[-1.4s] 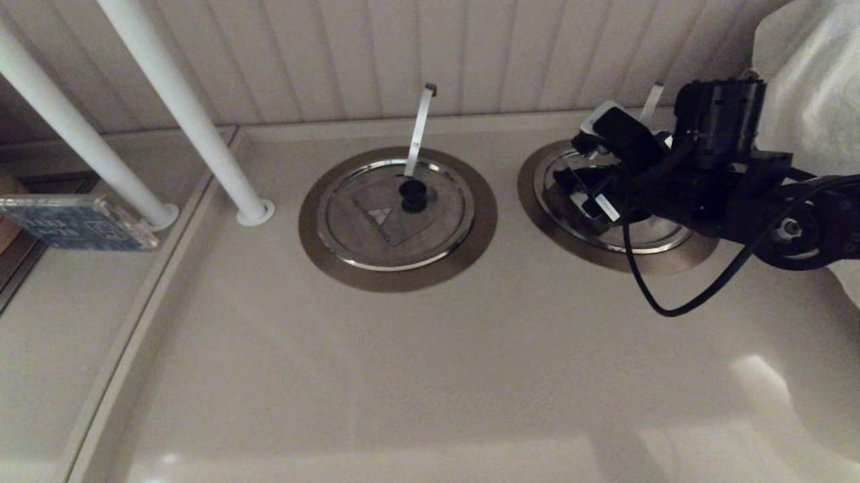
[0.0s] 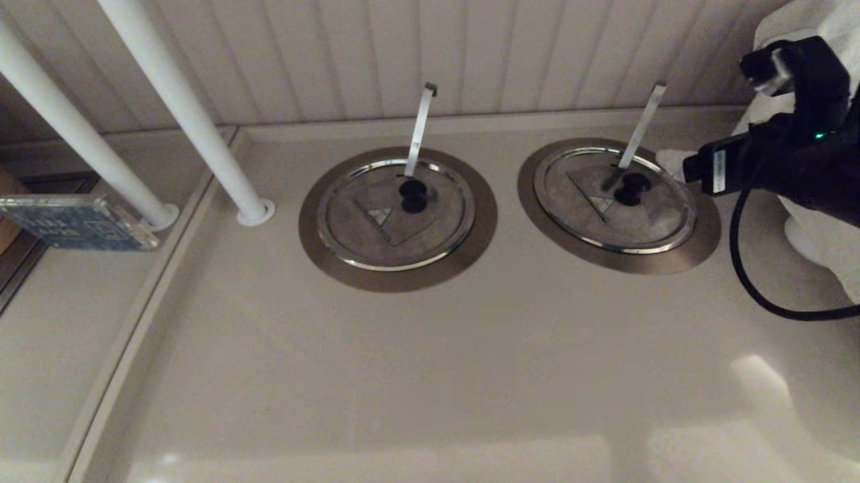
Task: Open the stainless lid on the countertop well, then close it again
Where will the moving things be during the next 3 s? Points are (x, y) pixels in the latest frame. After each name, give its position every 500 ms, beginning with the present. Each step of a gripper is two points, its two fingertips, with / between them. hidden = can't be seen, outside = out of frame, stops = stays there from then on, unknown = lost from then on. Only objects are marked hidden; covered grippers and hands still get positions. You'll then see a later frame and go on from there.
robot's right gripper: (662, 153)/(750, 129) (758, 194)/outside outside outside outside outside outside

